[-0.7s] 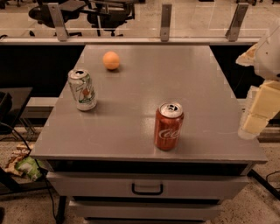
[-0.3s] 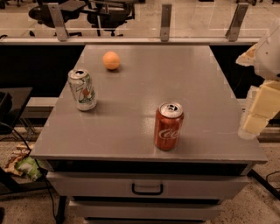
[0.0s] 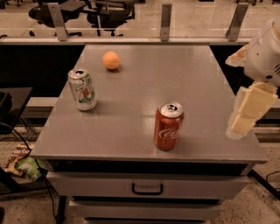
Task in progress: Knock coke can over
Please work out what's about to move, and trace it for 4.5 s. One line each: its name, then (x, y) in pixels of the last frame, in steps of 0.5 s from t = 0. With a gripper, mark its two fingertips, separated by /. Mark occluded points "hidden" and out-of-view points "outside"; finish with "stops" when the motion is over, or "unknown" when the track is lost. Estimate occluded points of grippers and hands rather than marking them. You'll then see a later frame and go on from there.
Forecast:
red coke can: (168, 126) (168, 126) (168, 126) (168, 126) (168, 126) (168, 122) (172, 110) (176, 98) (174, 95) (171, 92)
robot gripper: (232, 135)/(227, 62) (210, 142)/(207, 72) (193, 146)/(192, 80) (180, 147)/(180, 86) (166, 148)/(168, 92) (161, 133)/(162, 104) (165, 119)/(167, 93) (170, 106)/(170, 82) (168, 103)/(167, 79) (166, 100)/(164, 78)

